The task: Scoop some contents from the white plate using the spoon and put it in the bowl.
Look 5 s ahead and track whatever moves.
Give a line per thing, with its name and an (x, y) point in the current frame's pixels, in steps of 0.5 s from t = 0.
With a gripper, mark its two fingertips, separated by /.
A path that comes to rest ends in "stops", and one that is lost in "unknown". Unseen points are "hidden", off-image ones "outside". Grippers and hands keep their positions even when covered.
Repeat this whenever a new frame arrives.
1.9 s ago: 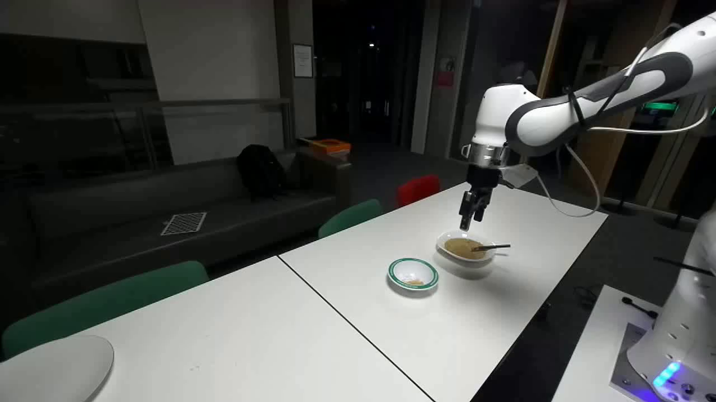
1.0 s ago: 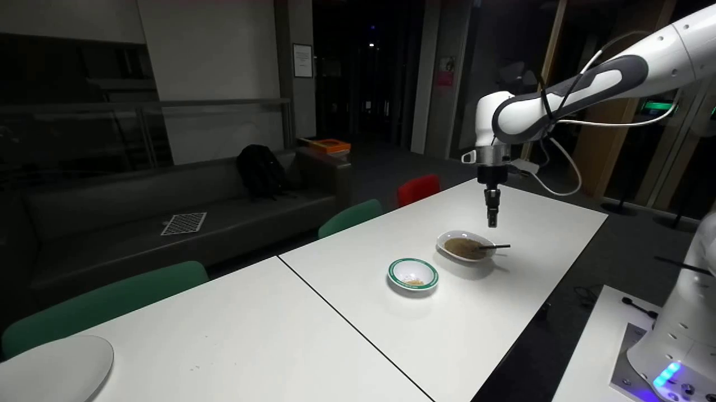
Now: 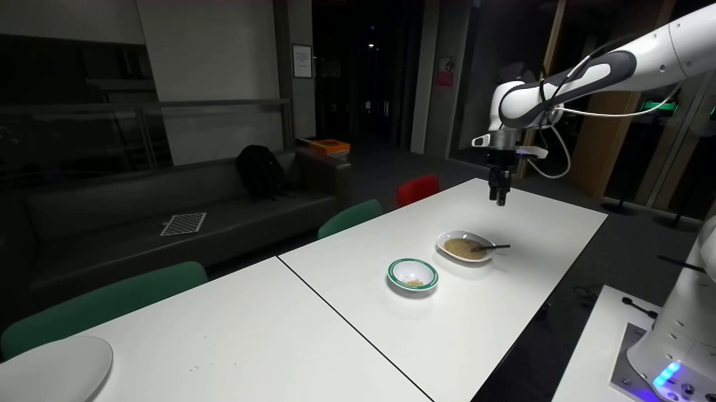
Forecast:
gripper: (493, 200)/(500, 206) (481, 205)/(495, 214) (486, 202)/(499, 211) (493, 215)/(505, 224) (494, 220)/(506, 228) (485, 221)/(497, 232) (488, 237)/(499, 246) (485, 241)/(493, 250) (482, 244)/(488, 253) (481, 247)/(485, 253) (482, 250)/(483, 251)

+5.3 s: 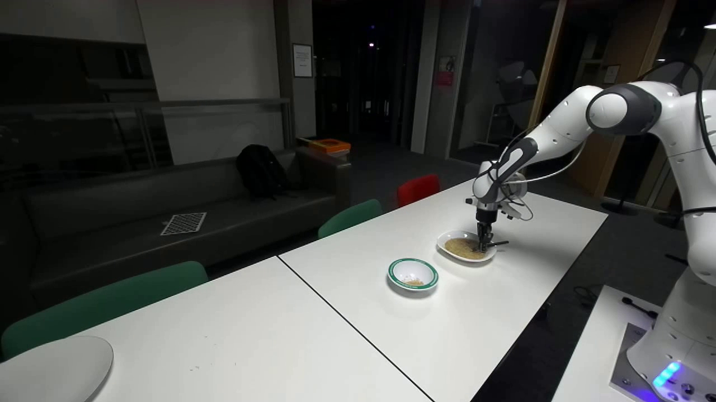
metal spoon: (482, 247) (478, 242) (473, 236) (475, 233) (475, 234) (471, 237) (466, 240) (461, 242) (456, 244) (453, 245) (451, 248)
spoonful of tan grains: hidden hidden (455, 238) (457, 236) (456, 238) (452, 243) (447, 247) (442, 249) (437, 252) (434, 253) (432, 256)
gripper: (482, 250)/(483, 251) (476, 243)/(477, 245) (473, 238)/(474, 239) (474, 236)/(475, 238) (473, 235)/(474, 236) (470, 240)/(471, 242) (464, 243)/(466, 245) (459, 246)/(460, 248) (455, 246)/(457, 248) (450, 249)/(452, 251) (449, 252)/(451, 254)

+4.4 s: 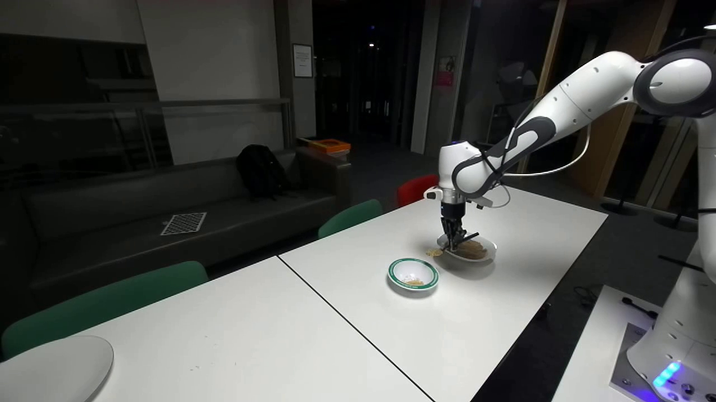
metal spoon: (453, 245) (451, 247) (450, 249) (447, 252) (445, 254) (444, 255) stops
spoonful of tan grains: (434, 252) (432, 256) (431, 259) (429, 262) (427, 265) (427, 266) (427, 268) stops
gripper: (451, 248)/(453, 250) (449, 252)/(451, 254) (449, 253)/(452, 255) (447, 256)/(449, 257) (444, 258)/(446, 260) (445, 259)/(447, 261) stops

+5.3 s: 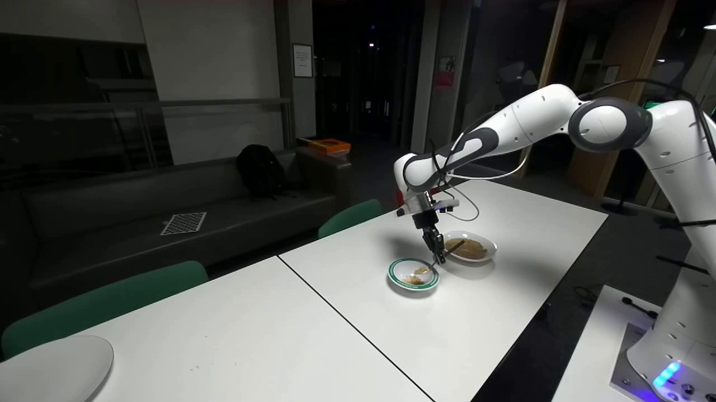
metal spoon: (440, 258) (441, 257) (442, 257) (443, 256) (444, 256) (444, 255) (441, 255) (434, 256) stops
gripper: (442, 263)/(443, 264) (443, 263)/(444, 263) (445, 262)/(446, 262) (446, 263)/(448, 262) (447, 262)/(448, 261) (449, 260)/(450, 259) (446, 259)/(447, 258) (439, 259)/(441, 259) (426, 261)/(428, 261) (425, 259)/(428, 259) (432, 259)/(434, 259)

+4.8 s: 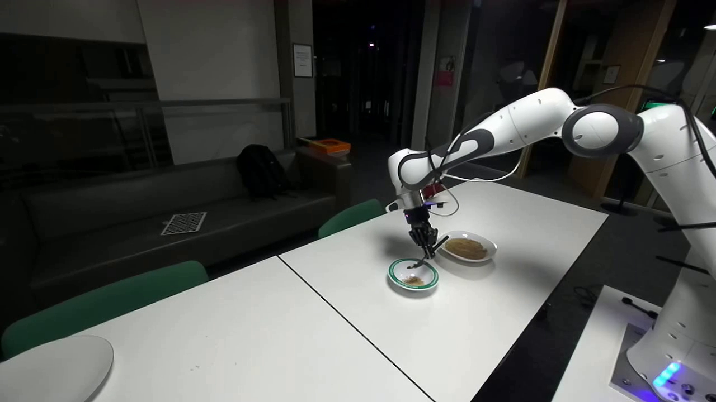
metal spoon: (427, 254) (432, 258) (431, 262) (430, 266) (429, 265) (427, 266) stops
gripper: (429, 258)/(432, 258) (434, 262)/(437, 262) (433, 267)/(436, 268) (432, 269)/(434, 270) (431, 268)/(433, 269) (430, 267)/(432, 268) (428, 265)/(431, 266) (423, 260)/(435, 264) (420, 254)/(436, 260) (413, 227)/(426, 232) (423, 195)/(435, 200)

